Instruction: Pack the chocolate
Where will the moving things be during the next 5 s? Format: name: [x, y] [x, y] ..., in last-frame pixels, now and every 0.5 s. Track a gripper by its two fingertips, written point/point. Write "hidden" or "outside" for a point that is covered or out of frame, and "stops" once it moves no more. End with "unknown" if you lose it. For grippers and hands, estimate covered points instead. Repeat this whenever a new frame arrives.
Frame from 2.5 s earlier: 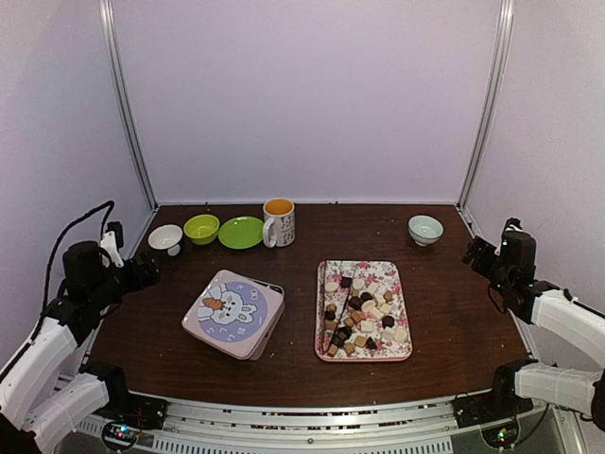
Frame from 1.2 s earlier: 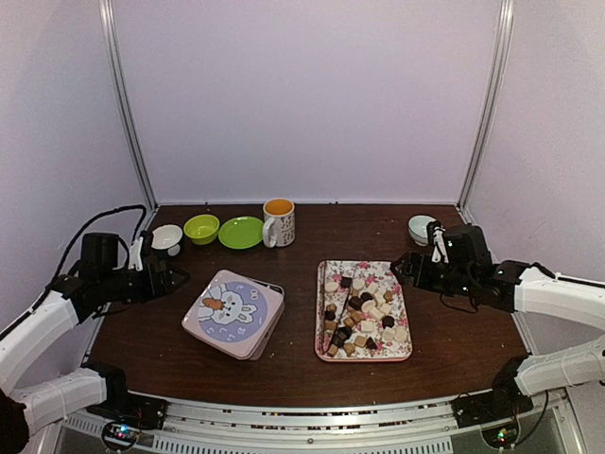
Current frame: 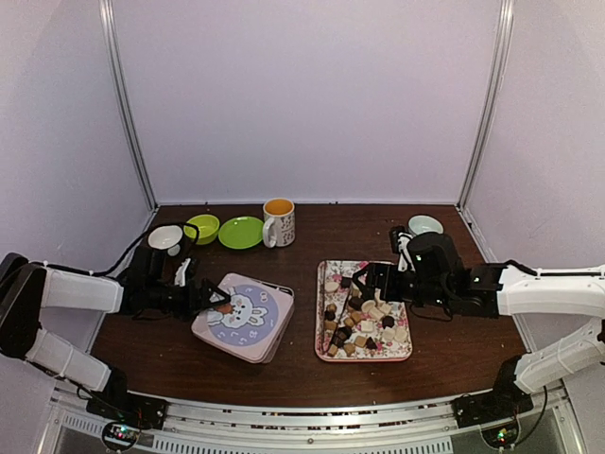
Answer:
pink bunny tin lid: [243, 316] [268, 324] [273, 330] [273, 330] [271, 328] [262, 321] [248, 310] [205, 300] [167, 295] [176, 313] [194, 321]
pink tin box with dividers: [246, 321] [269, 326] stops
robot's left gripper: [212, 309]/[230, 299] [234, 317]/[255, 305] [234, 316]/[257, 304] [228, 316]/[249, 309] [232, 327]/[245, 323] [229, 316]/[236, 313] [220, 299]/[221, 297] [169, 248]/[171, 247] [166, 280]/[170, 280] [195, 294]/[202, 297] [216, 312]/[229, 315]
robot's right gripper: [353, 278]/[384, 281] [345, 293]/[374, 295] [316, 324]/[341, 326] [306, 326]/[327, 330] [301, 330]/[314, 332] [299, 328]/[308, 330] [291, 318]/[303, 320] [303, 301]/[317, 302] [317, 296]/[333, 296] [323, 288]/[339, 288] [327, 286]/[343, 286]

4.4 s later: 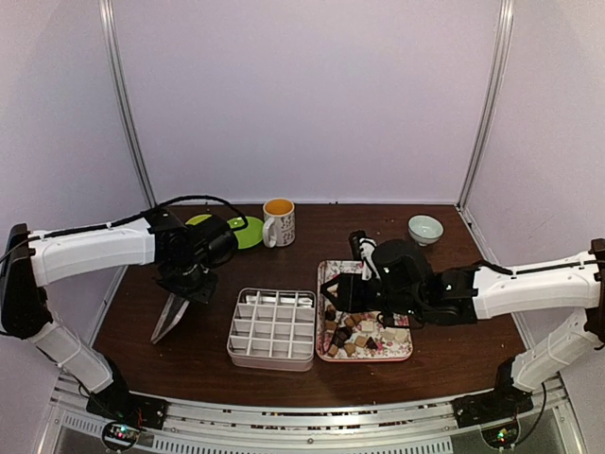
pink bunny tin lid: [173, 312] [194, 321] stops
metal tongs: [334, 306] [334, 306] [334, 306] [334, 306] [334, 306] [334, 306] [334, 306] [334, 306] [337, 296] [339, 265] [328, 261]
robot's left gripper: [193, 293]/[197, 295] [216, 308]/[228, 312] [215, 311]/[226, 313] [227, 307]/[237, 308] [215, 286]/[227, 289] [204, 277]/[217, 280] [199, 279]/[214, 283] [196, 281]/[211, 285] [196, 281]/[212, 285] [194, 269]/[212, 274] [243, 244]/[258, 248]
robot's right gripper: [323, 288]/[338, 288] [325, 287]/[341, 287] [333, 286]/[350, 286] [339, 292]/[359, 293] [336, 300]/[352, 302] [337, 304]/[349, 307] [334, 302]/[344, 305] [340, 304]/[346, 306] [346, 300]/[347, 300] [350, 268]/[351, 269] [339, 265]/[339, 265]

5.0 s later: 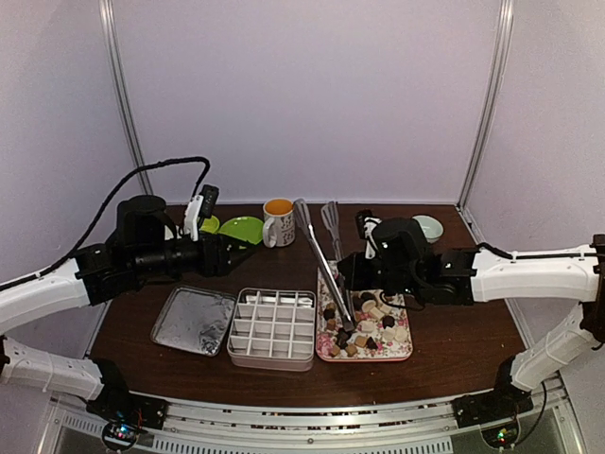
metal tongs: [329, 261] [310, 253] [301, 251] [298, 249] [299, 246] [294, 249] [295, 250] [293, 238] [291, 236] [314, 234] [362, 234]
robot's left gripper: [238, 245]/[254, 249] [278, 228]/[286, 228] [286, 221]/[291, 220] [290, 216]/[291, 215] [292, 212]/[291, 211] [302, 218]/[301, 215] [299, 215]/[299, 213] [290, 199]/[289, 197] [284, 194]/[283, 191] [259, 203]/[259, 198] [220, 226]/[243, 232]
robot's right gripper: [340, 265]/[341, 265] [318, 258]/[318, 258] [304, 259]/[304, 259] [299, 258]/[299, 258] [308, 253]/[312, 251] [309, 257]/[310, 257] [302, 260]/[314, 256] [283, 262]/[292, 258] [288, 255]/[291, 254] [314, 241]/[317, 240] [368, 243]/[372, 242]

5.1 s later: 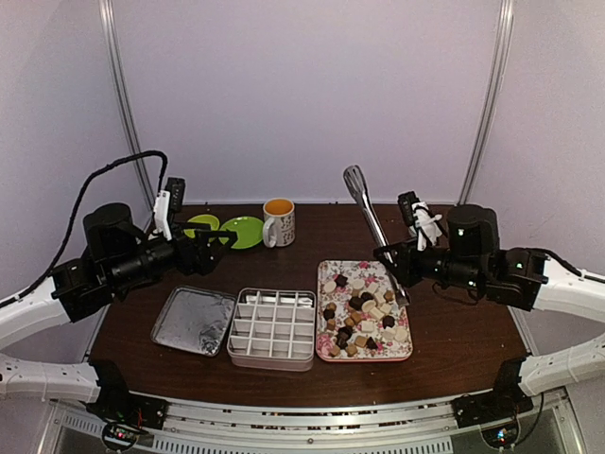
metal tongs: [375, 234] [387, 264] [392, 282] [395, 295] [395, 304] [392, 304] [388, 303] [404, 322] [417, 334] [411, 320] [390, 313]
robot's left gripper: [208, 226]/[234, 235] [142, 220]/[177, 220] [131, 242]/[167, 244] [120, 243]/[155, 246] [121, 237]/[155, 241] [126, 244]/[158, 248] stops
robot's right gripper: [375, 252]/[379, 251] [391, 283]/[395, 282] [395, 298]/[399, 296] [396, 312]/[400, 310] [397, 318]/[402, 316] [394, 317]/[399, 315] [388, 315]/[393, 313] [408, 343]/[416, 340] [418, 346]/[427, 343] [412, 325]/[420, 322] [386, 326]/[395, 324]

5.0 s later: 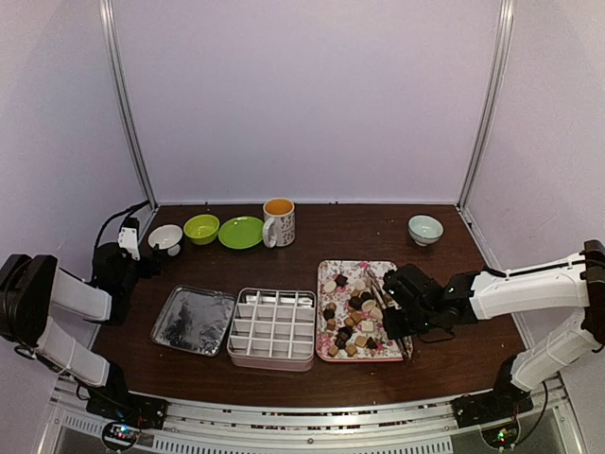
metal tongs: [389, 312] [388, 310] [388, 309] [396, 301] [406, 309] [409, 314] [411, 320] [415, 331] [419, 338] [421, 340] [425, 343]
robot's right gripper: [385, 325]/[393, 323] [379, 323]/[391, 321] [382, 321]/[391, 320] [391, 307]/[399, 306] [405, 320]/[413, 318] [407, 326]/[415, 323] [407, 331]/[415, 328] [413, 345]/[421, 342] [416, 350]/[424, 347] [420, 354]/[428, 350] [425, 357]/[433, 354]

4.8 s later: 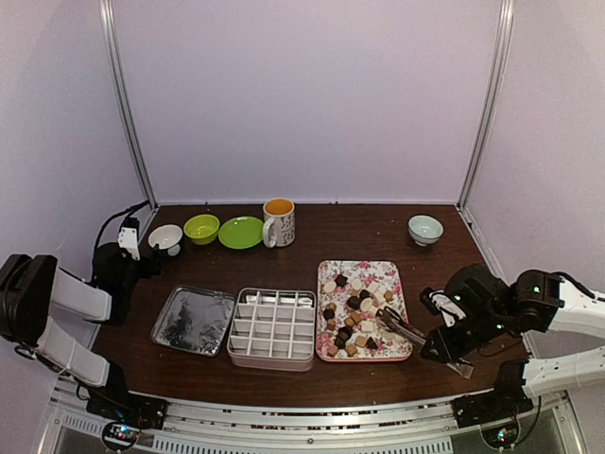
metal tongs: [423, 340] [426, 346] [426, 351] [427, 351] [426, 344] [424, 335] [419, 328] [388, 308] [358, 305] [351, 310] [349, 309]
white chocolate piece: [388, 335] [388, 335] [388, 335] [387, 334] [387, 328] [382, 315] [376, 307] [345, 284] [314, 283] [306, 294] [304, 302]
robot's right gripper: [422, 355]/[430, 351] [430, 365]/[440, 360] [429, 368]/[442, 361] [430, 368]/[442, 361] [428, 359]/[435, 355] [426, 349]/[432, 346] [421, 342]/[428, 339] [387, 315]/[393, 312] [357, 317]/[364, 313] [349, 324]/[358, 319] [350, 323]/[360, 318]

